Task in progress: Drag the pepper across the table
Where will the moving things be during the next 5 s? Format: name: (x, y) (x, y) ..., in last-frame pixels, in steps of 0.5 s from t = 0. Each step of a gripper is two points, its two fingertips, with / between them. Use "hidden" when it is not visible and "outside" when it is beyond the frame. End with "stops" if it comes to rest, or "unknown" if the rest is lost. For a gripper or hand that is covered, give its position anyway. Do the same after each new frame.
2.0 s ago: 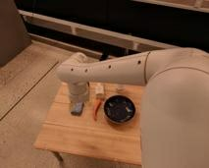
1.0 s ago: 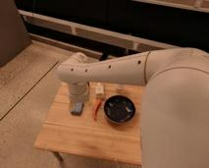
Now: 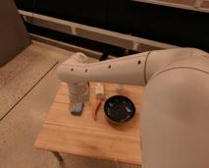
red chili pepper: (97, 109) (97, 109) (97, 109) (97, 109) (97, 109) (97, 109) (97, 109) (96, 110) (93, 110) (92, 110) (88, 97)
robot's right gripper: (72, 110)/(92, 108) (72, 106)/(92, 104) (70, 95)/(88, 94) (84, 98)/(101, 100) (87, 99)/(104, 101) (87, 101)/(103, 104) (86, 103)/(102, 105) (87, 106)/(98, 107) (93, 109)/(94, 109) (92, 109)/(93, 109) (86, 93)/(87, 93)

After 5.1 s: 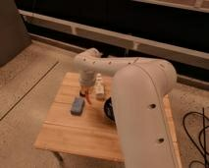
red chili pepper: (88, 94) (77, 84) (68, 80) hidden (8, 86) hidden hidden hidden hidden hidden hidden
robot's right gripper: (85, 90)/(86, 90) (75, 82)/(76, 81) (52, 79)/(53, 79) (28, 85)/(29, 84) outside outside outside outside stops

